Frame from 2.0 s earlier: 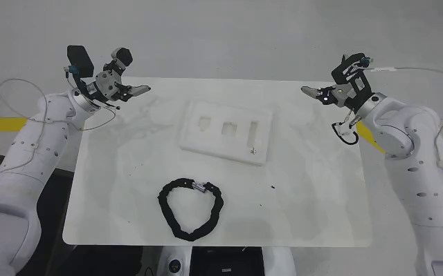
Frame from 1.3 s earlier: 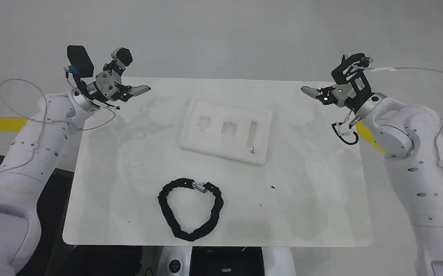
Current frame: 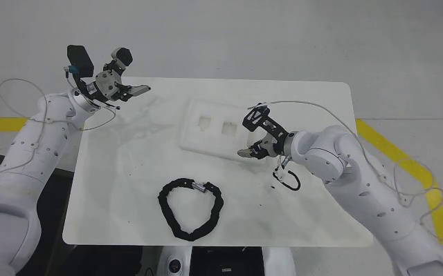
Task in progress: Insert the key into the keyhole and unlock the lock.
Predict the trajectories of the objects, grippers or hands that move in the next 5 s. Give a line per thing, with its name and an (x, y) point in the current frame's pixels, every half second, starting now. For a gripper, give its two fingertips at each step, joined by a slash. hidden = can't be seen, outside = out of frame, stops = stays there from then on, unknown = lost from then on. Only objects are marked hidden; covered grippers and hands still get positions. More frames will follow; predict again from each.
small silver key: hidden hidden (253, 151) hidden (253, 151) (253, 151) (254, 151) (256, 149) (260, 144) (253, 144) (270, 145)
robot's right gripper: (237, 156)/(264, 126) (233, 164)/(258, 133) (234, 165)/(261, 136) (233, 163)/(263, 143) (234, 162)/(258, 149) (242, 158)/(257, 150) (250, 153)/(254, 151) (254, 150)/(254, 150) (260, 144)/(261, 144) (251, 145)/(251, 144) (266, 147)/(267, 147)

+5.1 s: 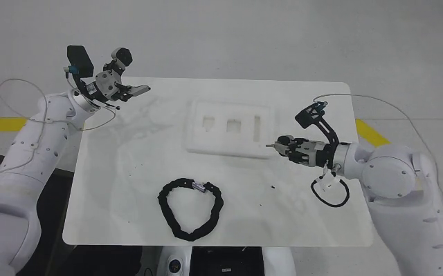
robot's left gripper: (127, 50)/(149, 89) (145, 61)/(161, 101) (185, 113)/(184, 159) (190, 133)/(179, 179) (191, 133)/(180, 179) (197, 151)/(182, 196) (199, 169)/(182, 213) (199, 170)/(183, 212) (202, 172)/(191, 201) (202, 174)/(195, 195) (204, 175)/(197, 195)

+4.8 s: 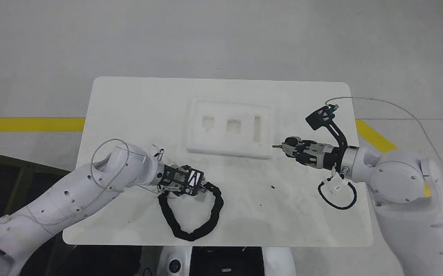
small silver key: (280, 146) (280, 146) (280, 146) (252, 162) (233, 167) (224, 166) (224, 164) (224, 162) (223, 160) stops
black chain lock: (191, 208) (191, 208) (194, 205) (199, 198) (202, 192) stops
robot's left gripper: (203, 174)/(196, 195) (202, 179)/(199, 189) (205, 176)/(205, 178) (207, 173)/(207, 174) (214, 163)/(214, 164) (214, 157)/(214, 158) stops
robot's right gripper: (280, 147)/(281, 147) (280, 147)/(281, 147) (280, 147)/(281, 147) (256, 160)/(256, 160) (231, 169)/(231, 169) (224, 165)/(225, 165) (226, 161)/(226, 161) (223, 161)/(223, 161) (222, 161)/(222, 161) stops

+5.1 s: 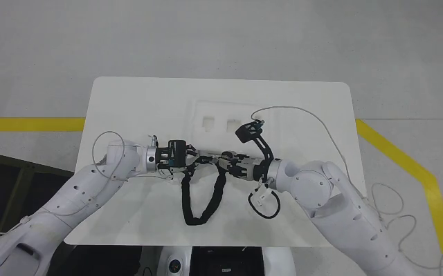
robot's right gripper: (217, 162)/(218, 162) (216, 161)/(217, 161) (214, 162)/(215, 162) (211, 163)/(213, 161) (209, 163)/(219, 157) (220, 162)/(230, 155) (225, 162)/(225, 162) (221, 158)/(222, 158) (217, 162)/(217, 162) stops

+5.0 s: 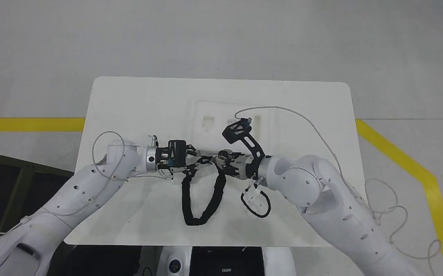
small silver key: (215, 160) (217, 160) (217, 158) (226, 161) (226, 156) (229, 159) (229, 160) (229, 161) (228, 161) (226, 161) (223, 161)
robot's left gripper: (212, 158)/(212, 160) (213, 158)/(213, 160) (210, 159)/(209, 161) (218, 165)/(218, 167) (216, 162)/(216, 163) (218, 164)/(218, 165) stops
robot's right gripper: (214, 161)/(216, 160) (208, 165)/(230, 150) (221, 171)/(245, 138) (230, 179)/(247, 132) (231, 182)/(246, 131) (238, 185)/(240, 132) (231, 173)/(231, 144) (231, 167)/(231, 149) (225, 165)/(225, 158) (222, 165)/(222, 165) (218, 163)/(218, 163)

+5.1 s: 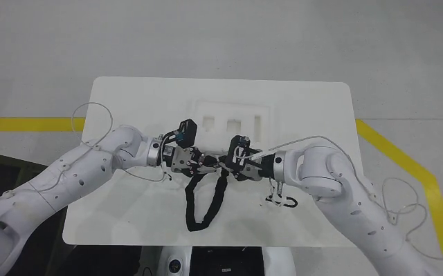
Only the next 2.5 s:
small silver key: (223, 161) (212, 151) (200, 142) (202, 144) (207, 150) (212, 156)
black chain lock: (206, 195) (202, 188) (199, 182) stops
robot's left gripper: (217, 165)/(217, 166) (209, 161)/(209, 162) (189, 144)/(189, 145) (185, 125)/(190, 149) (167, 83)/(178, 123) (151, 59)/(167, 99)
robot's right gripper: (218, 164)/(218, 163) (214, 178)/(224, 148) (235, 176)/(256, 136) (253, 163)/(278, 128) (283, 133)/(317, 102) (299, 111)/(339, 82)

